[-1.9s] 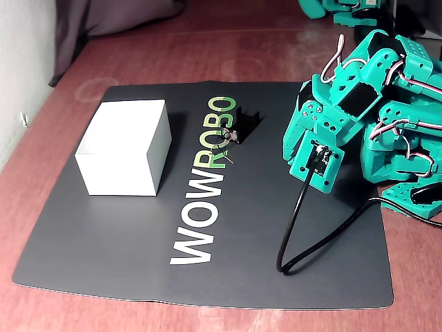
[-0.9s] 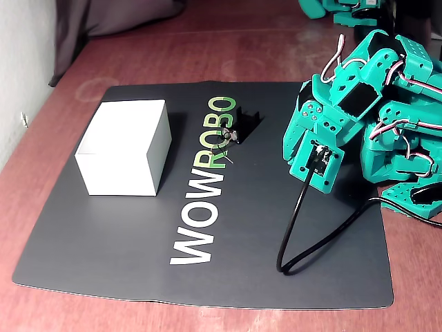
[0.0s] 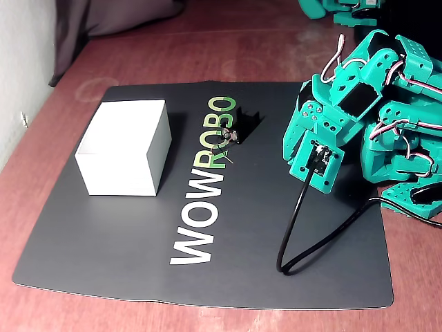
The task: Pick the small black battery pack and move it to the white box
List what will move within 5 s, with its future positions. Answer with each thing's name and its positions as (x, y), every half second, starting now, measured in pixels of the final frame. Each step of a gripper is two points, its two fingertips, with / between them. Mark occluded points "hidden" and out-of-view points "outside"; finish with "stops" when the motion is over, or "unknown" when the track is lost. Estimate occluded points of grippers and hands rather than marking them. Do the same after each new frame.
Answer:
gripper: (287, 161)/(287, 160) (287, 161)/(287, 161) (288, 163)/(288, 163) (261, 86)/(261, 86) (239, 81)/(239, 81) (224, 74)/(224, 74) (241, 82)/(241, 82) (247, 78)/(247, 78) (255, 101)/(255, 101) (255, 104)/(244, 100) (265, 119)/(253, 115)

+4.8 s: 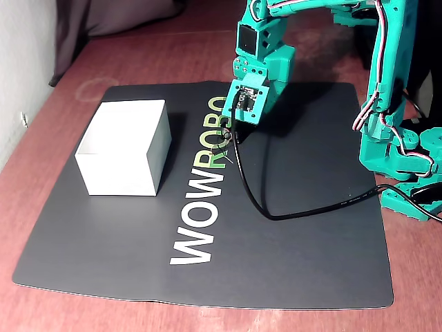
small black battery pack: (238, 127) (238, 127) (238, 127) (239, 127) (244, 126) (248, 126) (249, 125) (250, 124) (251, 124) (252, 123) (257, 125)
gripper: (262, 113)/(250, 109) (257, 119)/(246, 115) (261, 128)/(251, 125) (261, 127)/(256, 126) (262, 127)/(262, 127) (262, 127)/(262, 127) (260, 122)/(260, 122) (266, 124)/(256, 122) (271, 120)/(262, 118) (271, 120)/(268, 119) (269, 115)/(269, 115)

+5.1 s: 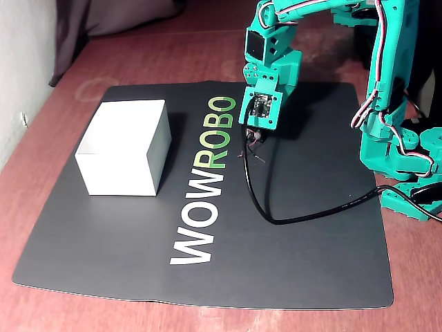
small black battery pack: (258, 125) (231, 120) (185, 119) (189, 129) (189, 129) (189, 128) (194, 126) (207, 123) (210, 125) (214, 126) (215, 126)
gripper: (269, 115)/(269, 115) (241, 98)/(241, 98) (180, 67)/(180, 67) (179, 55)/(179, 55) (202, 108)/(185, 104) (205, 118)/(189, 115) (230, 125)/(216, 123) (237, 128)/(224, 125) (232, 130)/(228, 129) (238, 127)/(235, 126) (238, 126)/(238, 126)

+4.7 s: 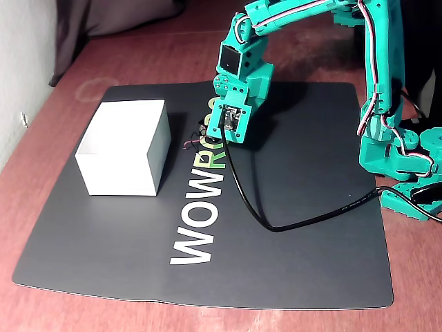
small black battery pack: (215, 127) (215, 125) (210, 121) (177, 84) (132, 113) (120, 154) stops
gripper: (238, 126)/(235, 125) (238, 125)/(238, 125) (223, 109)/(223, 109) (204, 83)/(204, 83) (141, 26)/(141, 26) (173, 74)/(172, 74) (230, 116)/(230, 116) (276, 157)/(276, 157) (278, 163)/(278, 163) stops

